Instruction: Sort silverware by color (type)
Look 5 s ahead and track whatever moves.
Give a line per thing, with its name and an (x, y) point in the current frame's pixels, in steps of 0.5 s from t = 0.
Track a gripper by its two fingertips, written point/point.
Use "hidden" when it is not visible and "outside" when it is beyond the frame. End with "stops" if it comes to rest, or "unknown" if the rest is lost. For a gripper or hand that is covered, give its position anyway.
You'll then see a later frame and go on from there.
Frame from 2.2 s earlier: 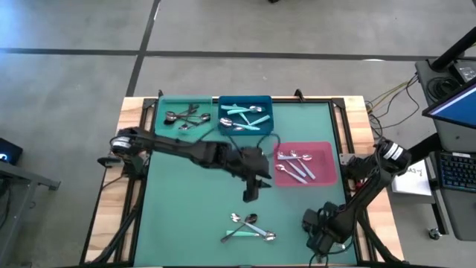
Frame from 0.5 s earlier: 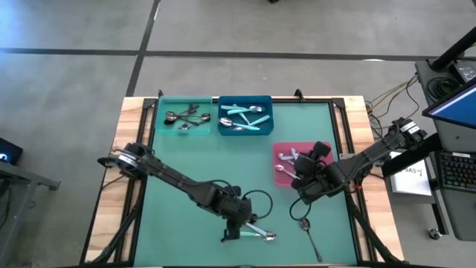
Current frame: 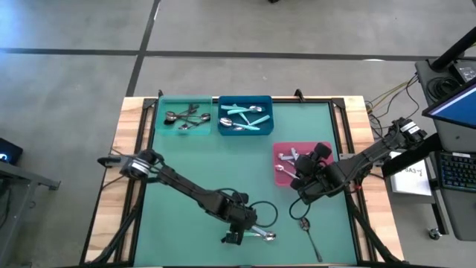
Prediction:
spoon with pale blue handle: (249, 224) (250, 224) (254, 214) (268, 190) (279, 180) (281, 170) (283, 161) (289, 161) (294, 162) (299, 162) (297, 160)
robot's left gripper: (246, 220)/(245, 227) (245, 221)/(245, 226) (252, 218)/(252, 218) (266, 186)/(266, 186) (279, 181)/(279, 181) (272, 166)/(272, 166) (285, 162)/(286, 162) (291, 163)/(291, 164) (294, 167)/(295, 168) (291, 167)/(294, 171) (284, 178)/(287, 183)
robot's right gripper: (296, 163)/(301, 156) (296, 164)/(301, 157) (296, 165)/(301, 158) (285, 176)/(290, 169) (283, 174)/(288, 167) (287, 165)/(292, 160) (291, 157)/(296, 152) (291, 157)/(294, 153) (292, 156)/(293, 155) (301, 151)/(301, 150) (309, 153)/(310, 152)

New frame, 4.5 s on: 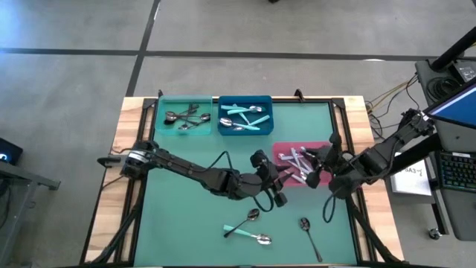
black spoon: (242, 223) (242, 223) (242, 223) hidden hidden hidden (234, 170) (220, 157) (203, 139) (186, 122) hidden
robot's left gripper: (291, 167)/(294, 171) (284, 178)/(287, 183) (262, 200)/(264, 205) (246, 223)/(246, 227) (240, 220)/(241, 225) (240, 219)/(240, 220) (235, 181)/(235, 181) (207, 133)/(207, 133) (184, 104)/(184, 104) (185, 105)/(186, 105) (203, 109)/(207, 111)
robot's right gripper: (301, 151)/(301, 150) (309, 153)/(310, 152) (307, 161)/(311, 155) (306, 169)/(310, 163) (305, 170)/(309, 165) (305, 171)/(308, 165) (299, 174)/(303, 169) (290, 181)/(293, 175) (289, 183)/(291, 178) (288, 184)/(291, 179) (295, 198)/(298, 193)

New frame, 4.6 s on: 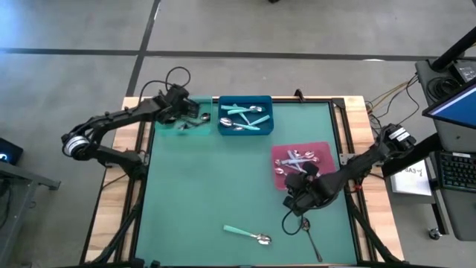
spoon with pale blue handle: (294, 162) (293, 169) (292, 177) (292, 185) (293, 178) (297, 170) (299, 168) (303, 166) stops
pink plastic bin: (303, 165) (303, 171) (302, 176) (301, 182) (304, 175) (309, 170) stops
robot's left gripper: (184, 105)/(186, 105) (207, 111)/(211, 114) (215, 114)/(219, 117) (218, 118)/(222, 122) (217, 118)/(221, 121) (217, 118)/(221, 121) (216, 120)/(220, 123) (217, 122)/(221, 125) (218, 125)/(222, 129) (221, 131)/(225, 135) (222, 133)/(226, 138)
robot's right gripper: (289, 184)/(292, 179) (298, 203)/(301, 198) (285, 182)/(287, 177) (291, 162)/(294, 158) (313, 151)/(316, 147) (320, 151)/(324, 147) (306, 164)/(310, 160) (300, 212)/(303, 208) (307, 238)/(311, 234) (309, 240)/(312, 236) (312, 238)/(315, 234)

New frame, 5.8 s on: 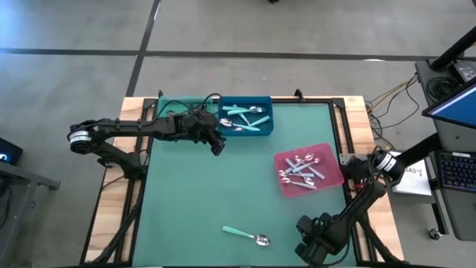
black spoon: hidden hidden hidden hidden (248, 179) (246, 181) (243, 185) (238, 175) (233, 166) hidden hidden
robot's left gripper: (222, 135)/(226, 139) (223, 137)/(226, 142) (228, 161)/(230, 167) (242, 181)/(244, 189) (249, 183)/(251, 190) (248, 179)/(251, 186) (250, 180)/(253, 187) (252, 183)/(252, 183) (240, 163)/(240, 163) (195, 118)/(195, 118) (184, 112)/(184, 112)
robot's right gripper: (310, 241)/(312, 238) (311, 237)/(311, 237) (288, 221)/(288, 221) (263, 182)/(263, 182) (252, 177)/(252, 177) (247, 182)/(247, 182) (245, 183)/(245, 183) (245, 184)/(245, 184) (258, 181)/(260, 174) (264, 183)/(266, 176) (262, 187)/(264, 180)

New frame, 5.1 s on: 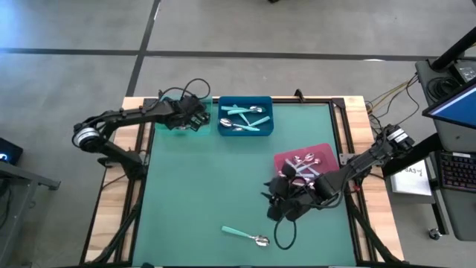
spoon with mint green handle: (246, 235) (246, 235) (246, 235) (246, 235) (246, 235) (241, 208) (229, 156) (231, 154) (235, 152) (237, 151) (247, 121)
robot's left gripper: (184, 112)/(185, 113) (217, 149)/(219, 153) (221, 222)/(219, 228) (231, 232)/(229, 238) (230, 226)/(229, 231) (226, 208)/(226, 211) (216, 168)/(218, 170) (223, 167)/(226, 170) (227, 168)/(229, 170) (227, 166)/(232, 171) (225, 164)/(233, 173)
robot's right gripper: (262, 191)/(264, 184) (267, 210)/(268, 204) (271, 209)/(272, 203) (273, 210)/(274, 203) (274, 209)/(275, 203) (274, 209)/(275, 203) (255, 195)/(258, 189) (232, 168)/(235, 161) (228, 156)/(232, 151) (231, 150)/(232, 150) (245, 117)/(245, 116)

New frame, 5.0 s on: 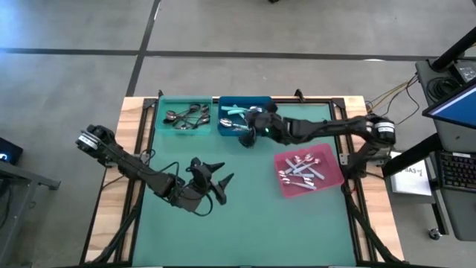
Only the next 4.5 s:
robot's left gripper: (225, 164)/(233, 173) (223, 159)/(232, 168) (202, 144)/(209, 153) (178, 142)/(184, 150) (187, 152)/(191, 159) (187, 154)/(191, 162) (188, 154)/(192, 161) (185, 150)/(187, 156) (179, 145)/(179, 149) (179, 145)/(179, 149)
robot's right gripper: (245, 117)/(245, 116) (251, 115)/(255, 110) (257, 136)/(259, 129) (271, 153)/(273, 147) (276, 157)/(278, 152) (283, 158)/(285, 154) (285, 159)/(287, 155) (286, 157)/(288, 153) (294, 158)/(297, 154) (298, 151)/(299, 147)

